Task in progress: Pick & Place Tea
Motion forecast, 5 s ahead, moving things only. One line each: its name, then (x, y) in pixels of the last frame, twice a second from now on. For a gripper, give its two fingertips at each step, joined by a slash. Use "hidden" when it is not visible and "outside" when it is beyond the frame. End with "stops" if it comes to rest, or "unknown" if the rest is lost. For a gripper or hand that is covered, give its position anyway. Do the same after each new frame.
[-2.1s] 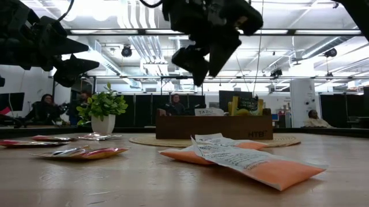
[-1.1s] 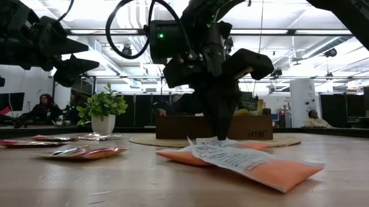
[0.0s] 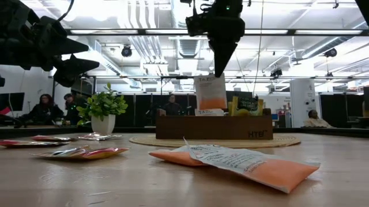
white and orange Tazo tea bag: (210, 92) (211, 104) (214, 118) (213, 119) (213, 120) (213, 120) (213, 120) hidden hidden hidden hidden
white and orange Tazo tea bag: (252, 164) (252, 164) (252, 164) (252, 164) (252, 164) (252, 164) (252, 164) (256, 165) (261, 167) (261, 167) (268, 168)
robot's right gripper: (217, 77)/(217, 77) (215, 88)/(215, 88) (223, 112)/(223, 112) (221, 105)/(221, 105) (214, 69)/(217, 74) (197, 30)/(186, 49) (190, 58)/(170, 80) (212, 119)/(182, 135) (212, 132)/(189, 139) (217, 148)/(198, 152) (200, 150)/(183, 153)

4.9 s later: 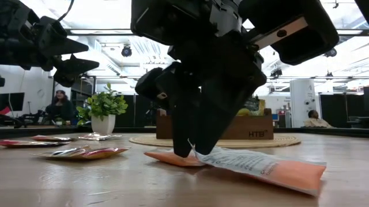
white and orange Tazo tea bag: (259, 167) (301, 172) (320, 178) (255, 126) (234, 106) (224, 97) (214, 97) (214, 107) (213, 112) (212, 116) (211, 119)
white and orange Tazo tea bag: (187, 156) (190, 156) (191, 156) (184, 155) (175, 154) (172, 154) stops
robot's right gripper: (201, 151)/(184, 153) (225, 164)/(209, 166) (241, 160)/(241, 160) (237, 96)/(237, 96) (224, 77)/(224, 77) (220, 79)/(220, 79) (212, 79)/(212, 79) (208, 89)/(208, 89) (204, 101)/(204, 101) (203, 108)/(203, 108) (195, 94)/(193, 95)

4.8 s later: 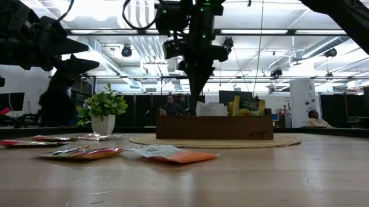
white and orange Tazo tea bag: (172, 154) (172, 154) (172, 154) (172, 154) (172, 154) (171, 152) (168, 149) (160, 99) (209, 99) (210, 107) (210, 115)
robot's right gripper: (196, 98)/(195, 98) (189, 72)/(182, 81) (174, 52)/(159, 66) (159, 63)/(144, 78) (163, 123)/(151, 133) (179, 162)/(170, 161) (171, 150)/(171, 150) (166, 92)/(166, 92) (214, 87)/(214, 87) (220, 91)/(220, 91) (219, 107)/(219, 107)

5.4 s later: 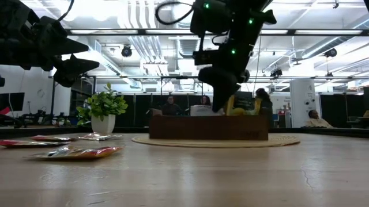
robot's right gripper: (215, 111)/(215, 111) (218, 113)/(218, 113) (217, 90)/(217, 91) (214, 94)/(215, 94) (212, 106)/(213, 107) (209, 97)/(211, 99) (200, 78)/(203, 82) (187, 35)/(191, 45) (196, 8)/(198, 23) outside (267, 2)/(267, 2)

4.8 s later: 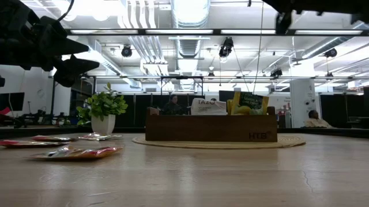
robot's left gripper: (94, 74)/(85, 60) (94, 74)/(85, 60) (93, 70)/(88, 46) (94, 72)/(92, 49) (95, 55)/(90, 31) (97, 28)/(90, 5) outside outside (71, 40)/(88, 22) (74, 71)/(94, 60) (90, 98)/(108, 91)
robot's right gripper: outside (277, 8)/(277, 8) (278, 2)/(278, 2) (291, 11)/(291, 11) (287, 54)/(287, 54) (286, 63)/(286, 63) stops

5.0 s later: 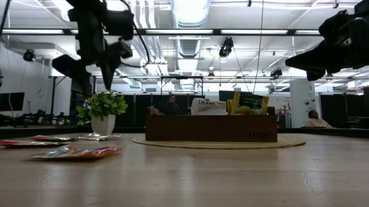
red and orange foil tea packet: (99, 137) (99, 137) (99, 137) (99, 136) (98, 135) (143, 98) (162, 62) (174, 55) (179, 60) (184, 66) (183, 71)
robot's left gripper: (90, 98)/(108, 91) (91, 122)/(106, 122) (97, 131)/(113, 130) (90, 146)/(106, 147) (101, 143)/(102, 143) (143, 100)/(144, 99) (157, 64)/(158, 63) (167, 54)/(167, 53) (174, 69)/(173, 67) (176, 67)/(176, 65) (175, 72)/(175, 70)

